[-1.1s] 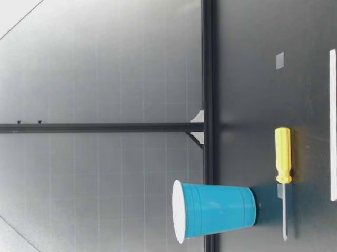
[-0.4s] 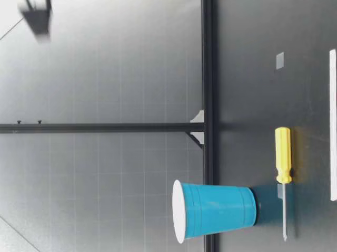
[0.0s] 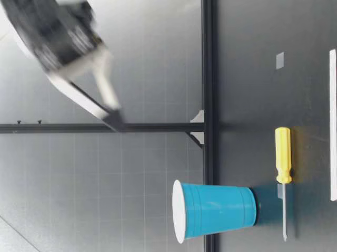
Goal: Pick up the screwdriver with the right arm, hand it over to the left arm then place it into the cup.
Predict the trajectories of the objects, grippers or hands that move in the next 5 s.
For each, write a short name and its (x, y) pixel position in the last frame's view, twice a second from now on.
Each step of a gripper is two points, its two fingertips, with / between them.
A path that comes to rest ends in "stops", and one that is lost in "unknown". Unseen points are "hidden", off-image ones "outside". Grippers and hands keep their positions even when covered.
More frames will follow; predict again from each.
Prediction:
yellow-handled screwdriver: (284, 174) (284, 174) (284, 174) (284, 174) (278, 174) (227, 173) (114, 175) (106, 198) (105, 199) (109, 201) (125, 207)
right gripper: (120, 131)/(124, 129) (237, 183)/(235, 180) (283, 182)/(278, 179) (290, 180)/(281, 177) (286, 177)/(280, 175) (231, 179)/(228, 176) (112, 181)/(116, 178) (103, 205)/(109, 200) (103, 207)/(107, 202) (96, 199)/(103, 194) (57, 153)/(75, 146)
left gripper: outside outside outside outside outside outside outside (56, 235)/(68, 222) (55, 215)/(63, 209) (62, 212)/(67, 211) (85, 214)/(88, 213)

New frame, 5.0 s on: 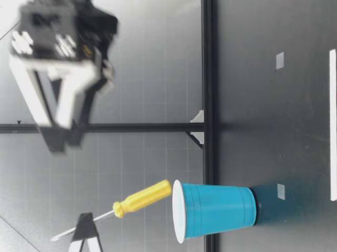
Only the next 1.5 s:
yellow-handled screwdriver: (125, 207) (138, 219) (168, 219) (198, 219)
right gripper: (57, 153)/(75, 146) (34, 115)/(55, 115) (43, 118)/(63, 117) (51, 120)/(70, 119)
left gripper: (85, 214)/(88, 213) (108, 220)/(111, 220) (103, 211)/(107, 211) (99, 202)/(103, 202)

